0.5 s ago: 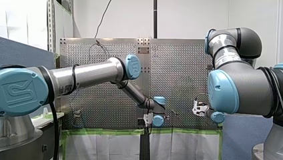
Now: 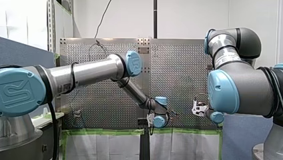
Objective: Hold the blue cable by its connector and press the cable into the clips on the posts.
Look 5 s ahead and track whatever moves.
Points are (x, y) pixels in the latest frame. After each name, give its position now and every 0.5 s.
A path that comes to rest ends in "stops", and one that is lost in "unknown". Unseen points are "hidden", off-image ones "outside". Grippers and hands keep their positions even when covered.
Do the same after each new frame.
robot's left gripper: (167, 115) (172, 114) (176, 115) (177, 115) (177, 115) (176, 106) (166, 101) (162, 98) (157, 93) (152, 88) (147, 85)

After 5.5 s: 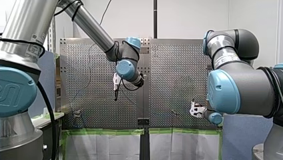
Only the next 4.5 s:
blue cable: (122, 91) (122, 91) (123, 89) (124, 87) (125, 85) stops
robot's left gripper: (141, 82) (135, 78) (128, 72) (123, 71) (122, 83) (124, 81) stops
robot's right gripper: (197, 108) (197, 108) (196, 105) (194, 98) (190, 91) (189, 84) stops

